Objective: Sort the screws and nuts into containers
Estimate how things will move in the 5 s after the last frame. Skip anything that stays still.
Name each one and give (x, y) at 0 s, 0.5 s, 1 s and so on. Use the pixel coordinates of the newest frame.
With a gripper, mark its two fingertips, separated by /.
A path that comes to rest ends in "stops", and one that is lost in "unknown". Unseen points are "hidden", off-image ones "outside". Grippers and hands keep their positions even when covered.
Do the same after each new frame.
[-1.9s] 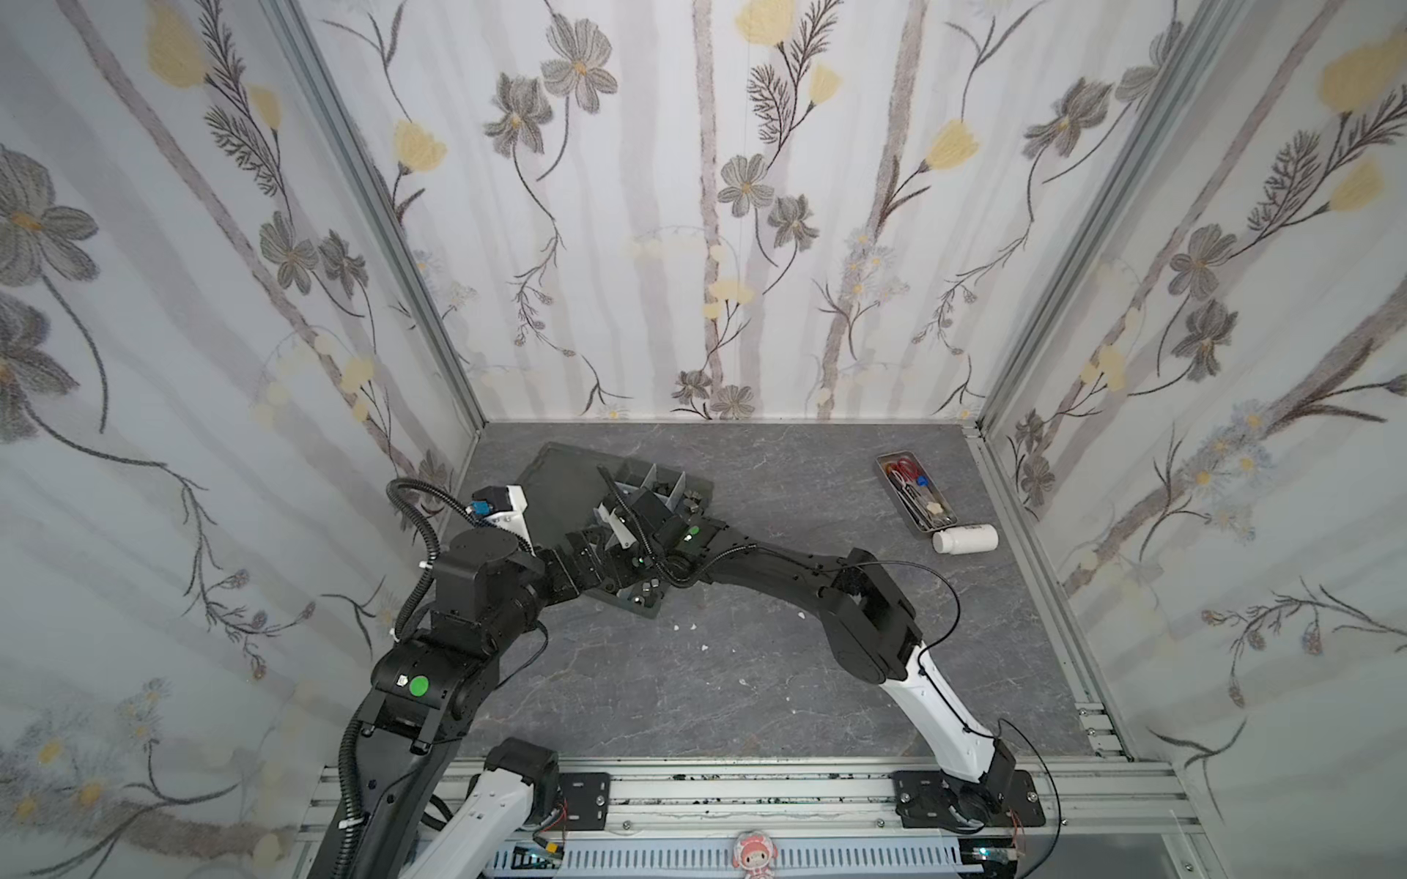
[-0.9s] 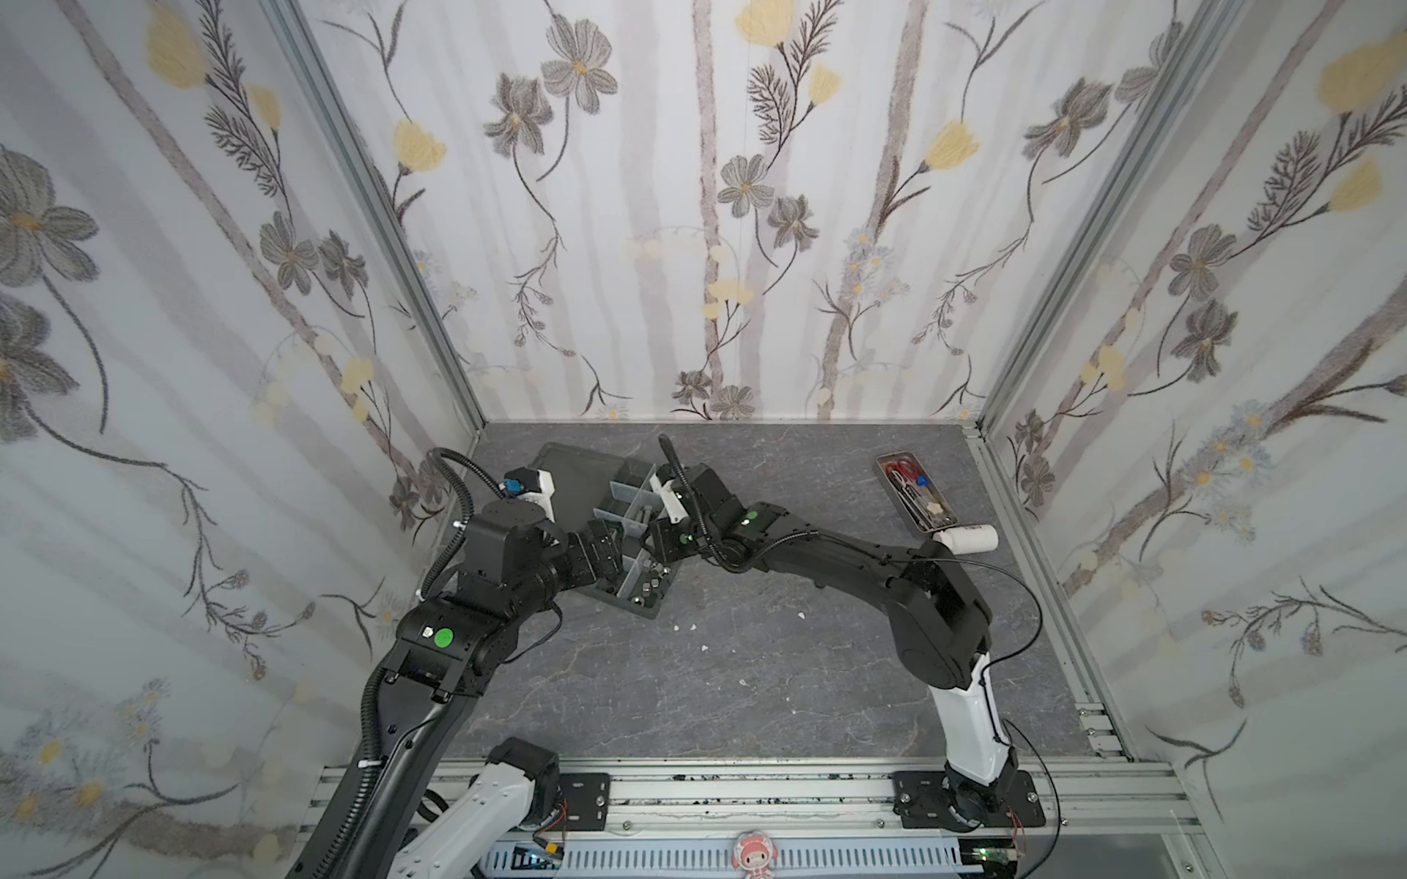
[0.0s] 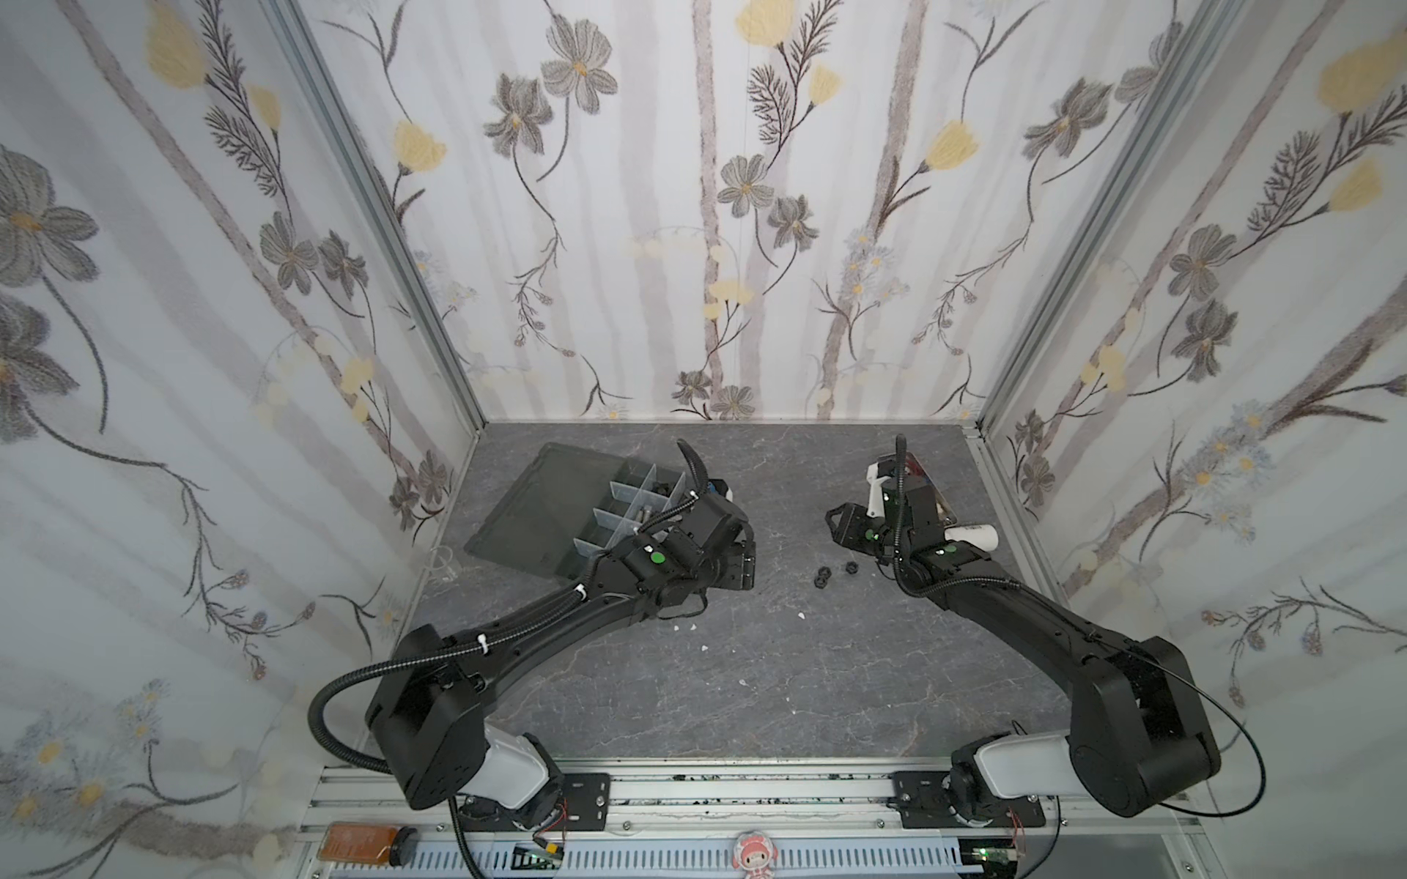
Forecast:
left gripper: (747, 560)/(741, 587) (805, 575)/(796, 597) (825, 576)/(815, 596) (824, 577)/(816, 592) (822, 578)/(816, 587) (822, 578)/(816, 587) (820, 569)/(816, 578) (776, 556)/(774, 565) (673, 578)/(671, 587) (613, 578)/(611, 587) (613, 575)/(610, 587)
right gripper: (827, 521)/(831, 510) (860, 523)/(864, 512) (868, 523)/(872, 512) (871, 529)/(876, 518) (882, 532)/(886, 521) (886, 532)/(890, 521) (884, 536)/(888, 525) (873, 545)/(877, 534) (844, 554)/(849, 543) (829, 549)/(833, 538) (812, 554)/(817, 543)

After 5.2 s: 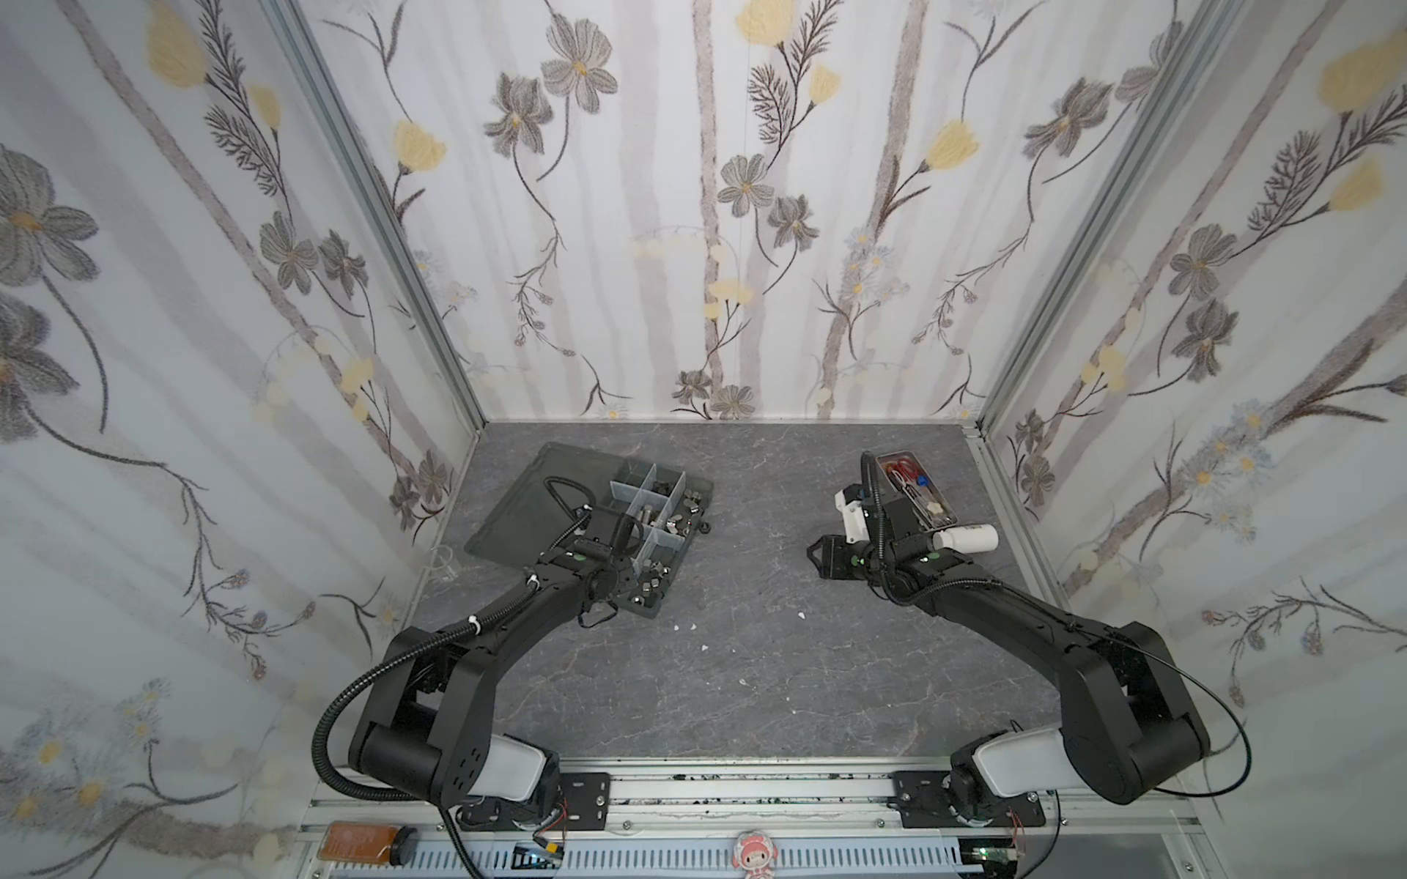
left gripper: (613, 574)/(609, 587) (620, 560)/(613, 585) (627, 551)/(619, 581) (630, 545)/(622, 578) (620, 535)/(619, 569) (608, 522)/(615, 558) (598, 532)/(611, 569) (600, 534)/(612, 571) (626, 534)/(631, 570) (712, 531)/(707, 561) (740, 525)/(731, 546)
right gripper: (807, 556)/(811, 545) (809, 561)/(815, 547) (817, 570)/(821, 559) (821, 576)/(824, 567) (785, 566)/(788, 557) (702, 550)/(704, 541) (632, 571)/(635, 562) (611, 578)/(617, 566) (640, 544)/(646, 529) (766, 524)/(770, 513) (843, 544)/(848, 534)

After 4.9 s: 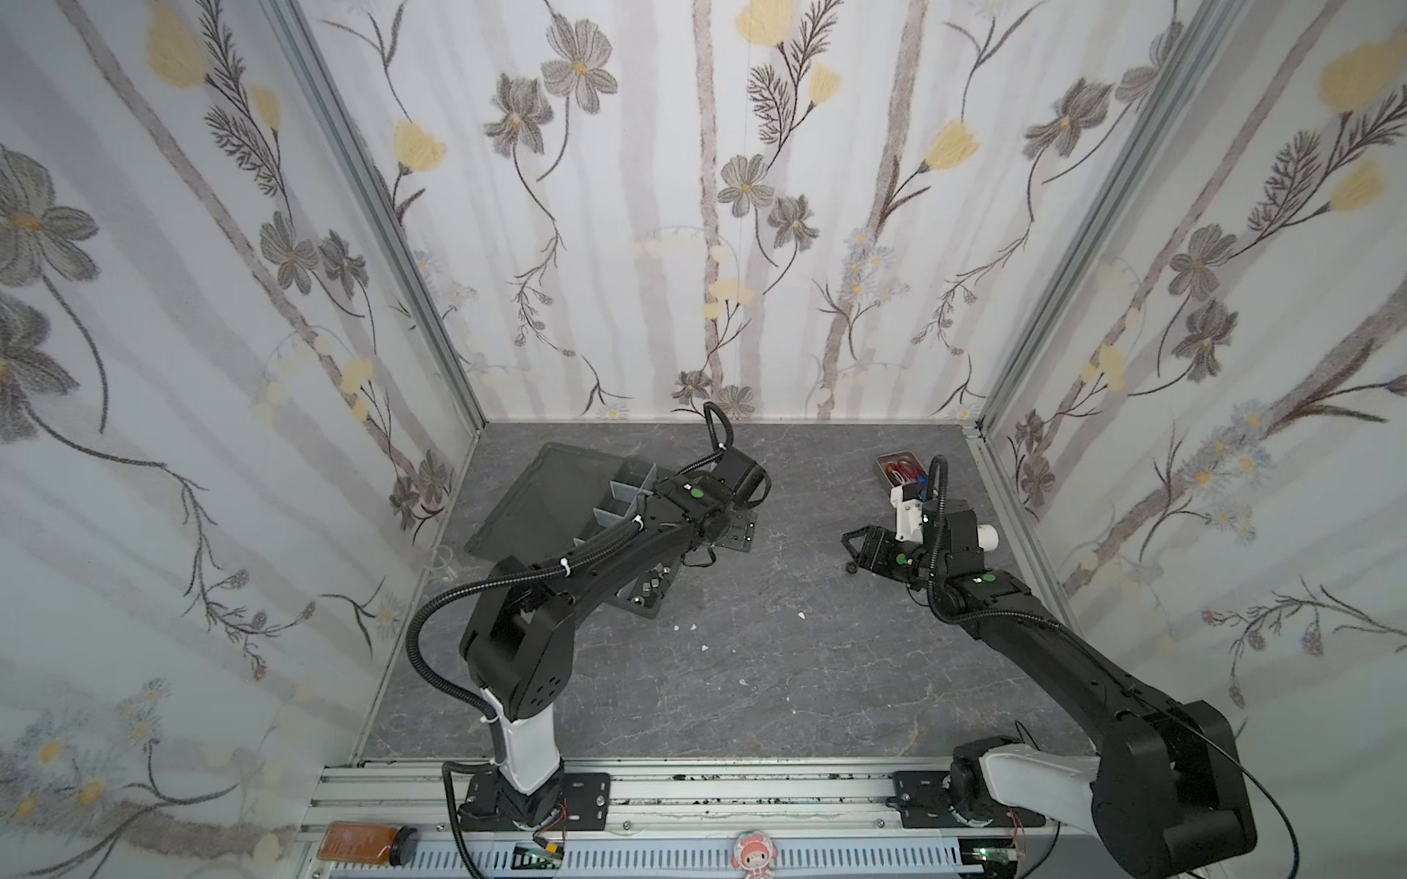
left gripper: (741, 525)/(732, 547) (734, 523)/(725, 541) (720, 521)/(711, 537) (711, 521)/(704, 534) (708, 523)/(703, 532) (710, 523)/(705, 532) (716, 519)/(709, 532) (712, 520)/(705, 533) (708, 523)/(703, 532) (705, 524)/(700, 533) (696, 526)/(692, 535)

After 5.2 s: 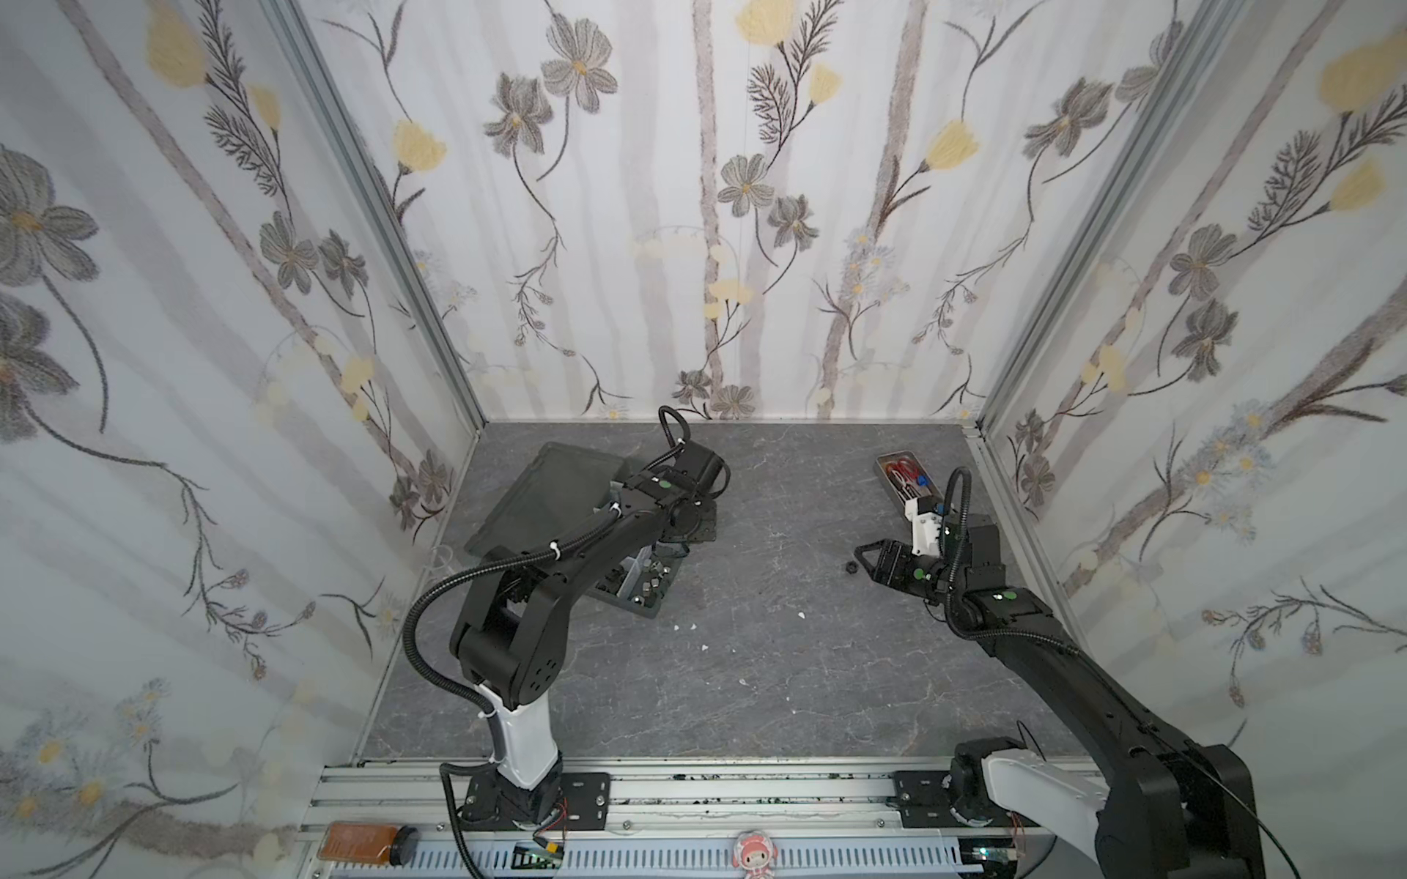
left gripper: (693, 527)/(688, 536) (625, 561)/(621, 570) (614, 569)/(608, 581) (623, 541)/(616, 563) (634, 529)/(629, 560) (634, 536)/(629, 569) (633, 545)/(627, 578) (629, 541)/(625, 576) (623, 535)/(624, 573) (610, 529)/(618, 566) (599, 529)/(613, 566)
right gripper: (855, 554)/(860, 545) (851, 559)/(855, 550) (845, 562)/(849, 553) (861, 572)/(866, 559) (851, 570)/(855, 555) (849, 570)/(852, 558) (849, 571)/(851, 563) (827, 565)/(830, 556) (798, 557)/(800, 549) (702, 562)/(704, 553) (628, 578)/(632, 568)

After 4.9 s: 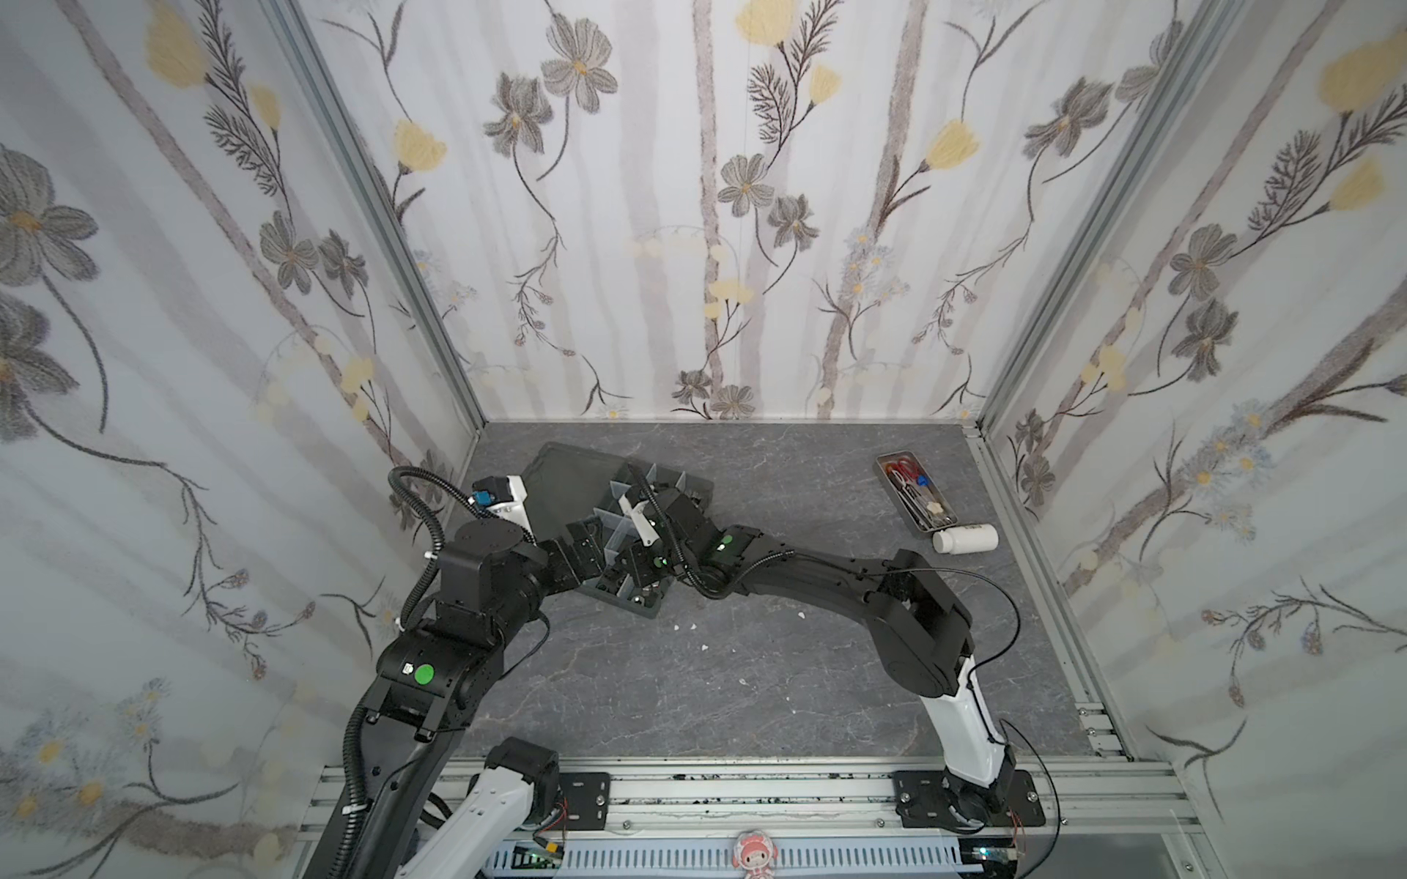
left gripper: (600, 527)/(613, 565) (596, 532)/(611, 569) (589, 532)/(605, 569) (589, 530)/(607, 569) (598, 543)/(613, 585) (594, 545)/(618, 582) stops
right gripper: (635, 576)/(638, 567) (609, 582)/(616, 571) (605, 571)/(611, 556) (712, 543)/(710, 523) (844, 596)/(844, 552) (897, 598)/(912, 556) (903, 597)/(920, 555) (899, 590)/(914, 550) (900, 590)/(913, 551) (910, 565)/(922, 537) (906, 569)/(919, 531)

